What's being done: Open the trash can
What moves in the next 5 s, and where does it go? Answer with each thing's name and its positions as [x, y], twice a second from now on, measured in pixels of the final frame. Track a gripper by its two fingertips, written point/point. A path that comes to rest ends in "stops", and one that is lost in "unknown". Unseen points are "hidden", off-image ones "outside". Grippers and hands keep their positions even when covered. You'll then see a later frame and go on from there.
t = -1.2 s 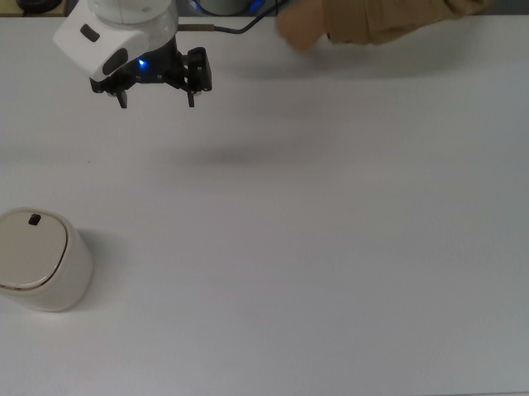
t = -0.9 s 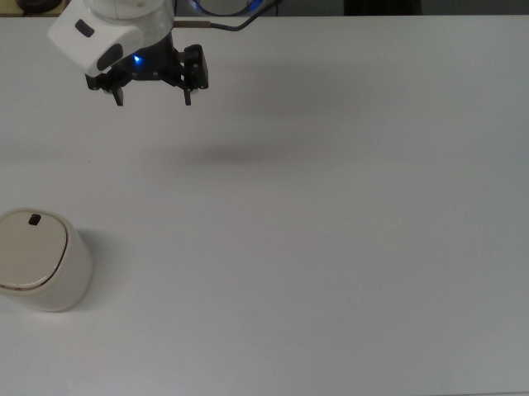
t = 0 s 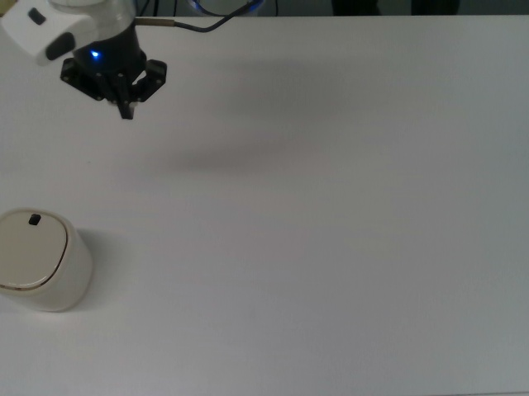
white trash can lid: [26, 249] [26, 249] [26, 249] [20, 249] [11, 260] [7, 269] stops
gripper: [127, 114]/[131, 114] [66, 166]/[67, 167] [26, 222]/[27, 223] [18, 225]/[19, 225] [45, 176]/[46, 176] [115, 143]/[116, 143] [130, 133]/[134, 133] [129, 123]/[168, 123] [116, 119]/[178, 120] stops

